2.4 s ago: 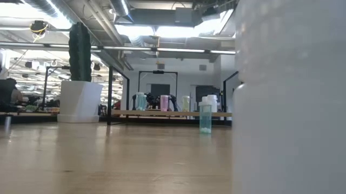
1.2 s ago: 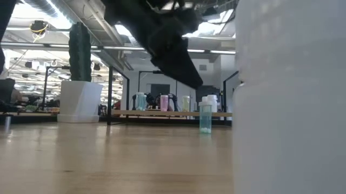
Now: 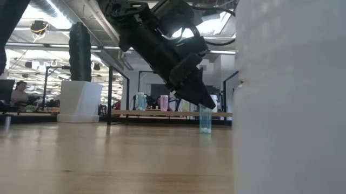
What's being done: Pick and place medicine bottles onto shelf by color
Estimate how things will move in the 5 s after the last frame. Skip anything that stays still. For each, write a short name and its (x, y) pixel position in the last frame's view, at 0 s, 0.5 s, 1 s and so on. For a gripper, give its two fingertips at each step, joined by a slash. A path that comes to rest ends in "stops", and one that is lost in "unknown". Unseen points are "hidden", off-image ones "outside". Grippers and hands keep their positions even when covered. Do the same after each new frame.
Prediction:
teal pill bottle with white cap: (205, 118) (205, 118) (205, 118) (205, 118) (205, 118) (204, 117) (188, 92) (164, 70) (139, 70) (135, 80) (141, 85)
robot's left gripper: (207, 108)/(213, 108) (206, 108)/(213, 109) (205, 107)/(211, 109) (207, 108)/(212, 108) (208, 108)/(211, 108) (207, 107)/(209, 108) (192, 82)/(195, 81) (165, 61)/(169, 59) (139, 64)/(144, 64) (134, 73)/(140, 73) (145, 79)/(149, 79)

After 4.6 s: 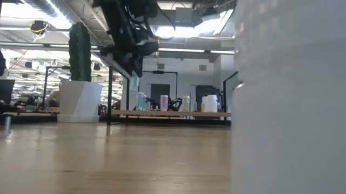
teal pill bottle with white cap: (135, 82) (142, 86) (141, 89) (141, 92) (141, 93) (142, 93) (140, 85) (138, 75) (136, 75) (134, 90) (134, 97)
robot's left gripper: (136, 77)/(141, 77) (145, 79)/(149, 80) (146, 84)/(148, 85) (147, 86)/(147, 86) (147, 86)/(147, 86) (148, 86)/(148, 86) (149, 76)/(150, 76) (143, 59)/(147, 59) (131, 72)/(137, 71) (131, 85)/(137, 85) (132, 93)/(139, 93)

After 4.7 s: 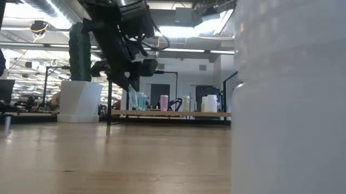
robot's left gripper: (132, 90)/(138, 91) (132, 92)/(138, 92) (131, 94)/(138, 94) (130, 94)/(140, 95) (129, 92)/(141, 93) (127, 86)/(139, 88) (127, 63)/(136, 63) (91, 41)/(88, 33) (45, 34)/(29, 18) (42, 31)/(28, 13) (44, 32)/(29, 16)

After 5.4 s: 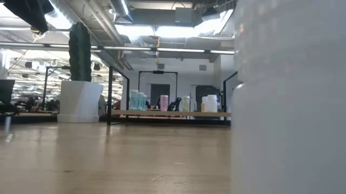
robot's left gripper: (45, 32)/(27, 16) (40, 29)/(20, 11) (38, 24)/(12, 5) (14, 0)/outside outside outside stops

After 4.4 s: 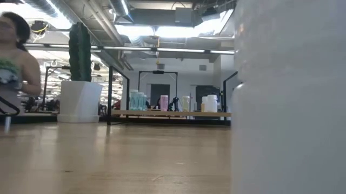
white medicine bottle: (292, 100) (292, 100) (292, 100) (292, 100) (292, 100) (292, 100) (288, 100) (275, 102) (183, 113) (188, 90) (193, 66)
robot's right gripper: outside outside outside outside outside/(221, 41) outside/(235, 86) outside/(218, 135) (294, 123)/(222, 131) (172, 103)/(169, 113) (160, 24)/(168, 39) (190, 31)/(198, 35)

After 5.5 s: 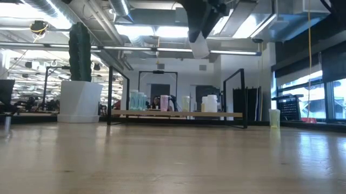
white medicine bottle: (198, 43) (197, 28) (208, 10) (222, 14) (217, 33) (198, 58) (202, 67) (203, 71) (208, 84) (210, 90) (209, 72)
robot's left gripper: outside (113, 4)/outside (114, 2)/outside (114, 2)/outside (120, 9)/outside (123, 14)/(129, 5) (124, 18)/(131, 10) stops
robot's right gripper: (193, 42)/(199, 44) (186, 31)/(193, 35) (201, 4)/(206, 11) (229, 1)/(234, 6) (208, 34)/(215, 37) (192, 57)/(201, 60) (197, 66)/(206, 68) (199, 69)/(201, 69) (206, 79)/(205, 80) (208, 91)/(207, 89) (200, 75)/(201, 76)

